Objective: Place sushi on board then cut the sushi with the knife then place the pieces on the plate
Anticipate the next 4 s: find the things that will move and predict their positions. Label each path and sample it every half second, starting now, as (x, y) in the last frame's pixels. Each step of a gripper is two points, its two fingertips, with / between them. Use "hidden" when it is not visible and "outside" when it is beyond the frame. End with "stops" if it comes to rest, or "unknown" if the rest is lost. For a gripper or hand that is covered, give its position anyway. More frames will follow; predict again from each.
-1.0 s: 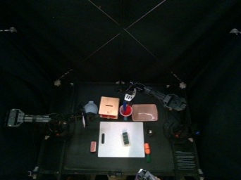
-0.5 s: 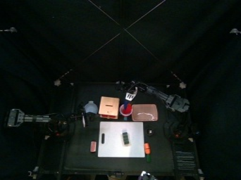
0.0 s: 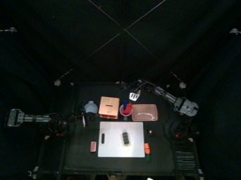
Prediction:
red plastic knife: (128, 107) (131, 110) (129, 116) (128, 122) (127, 126) (125, 128) (124, 130) stops
left gripper: (93, 118)/(93, 116) (94, 118)/(94, 116) (95, 117)/(95, 116) (97, 118)/(97, 117) (106, 123)/(106, 122) (112, 128)/(111, 123) (115, 131)/(115, 123) (117, 132)/(118, 125) (117, 133)/(118, 127)
right gripper: (131, 102)/(130, 101) (137, 106)/(136, 105) (136, 114)/(136, 113) (135, 121)/(135, 120) (134, 125)/(134, 124) (133, 128)/(133, 127) (132, 130)/(132, 128) stops

